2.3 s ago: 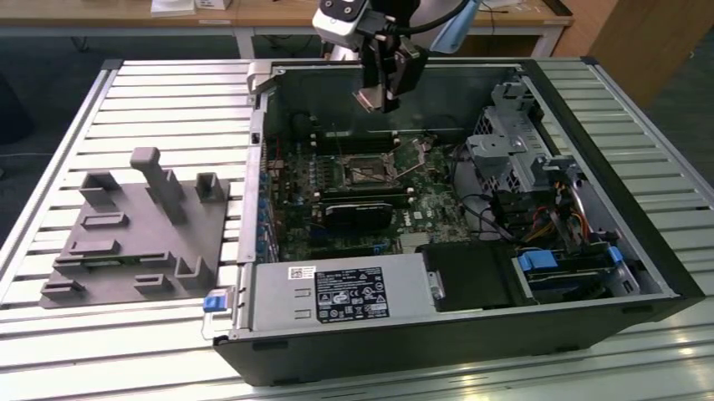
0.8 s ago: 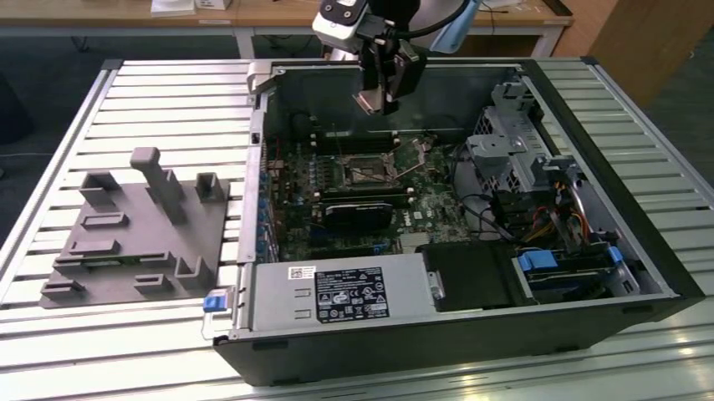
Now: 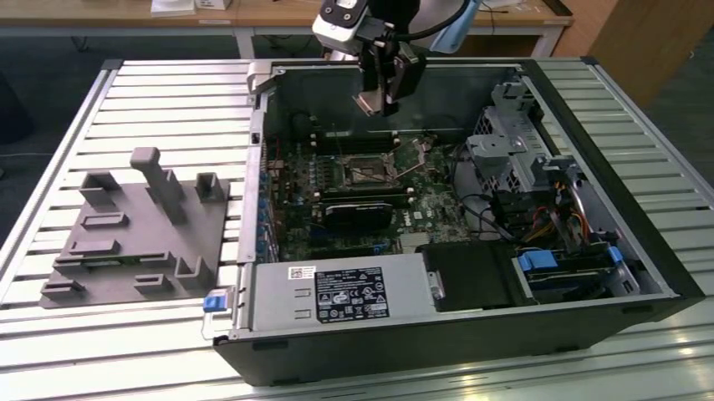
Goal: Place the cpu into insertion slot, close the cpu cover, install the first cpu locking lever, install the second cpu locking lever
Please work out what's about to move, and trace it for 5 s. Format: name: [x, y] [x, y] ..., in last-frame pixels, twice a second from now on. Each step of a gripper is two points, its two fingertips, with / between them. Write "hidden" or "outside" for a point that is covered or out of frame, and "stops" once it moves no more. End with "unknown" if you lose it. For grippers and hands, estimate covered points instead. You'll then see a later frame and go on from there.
CPU with gray grip block: [371, 102] [371, 104] [371, 105] [371, 106] [371, 109] [370, 114] [370, 116] stops
gripper: [387, 124]/[371, 104] [387, 125]/[371, 105] [386, 126]/[370, 106] [386, 128]/[370, 108] [385, 131]/[371, 111] [384, 136]/[372, 115] [383, 138]/[372, 118] stops

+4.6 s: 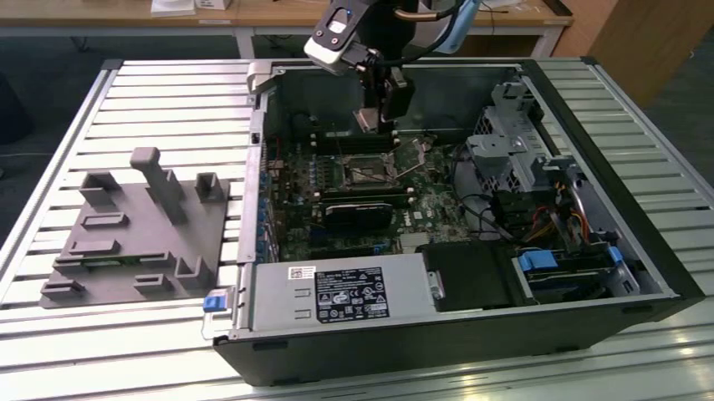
CPU with gray grip block: [370, 119] [370, 121] [369, 123] [369, 125] [369, 127] [369, 129] [369, 129] [369, 127] [370, 128] [370, 133] [370, 136]
gripper: [383, 141]/[372, 120] [383, 142]/[372, 122] [383, 145]/[371, 125] [382, 147]/[372, 126] [381, 149]/[373, 128] [381, 151]/[373, 130] [380, 149]/[372, 128] [380, 148]/[373, 128] [382, 149]/[374, 129] [381, 153]/[374, 132] [380, 156]/[374, 136]

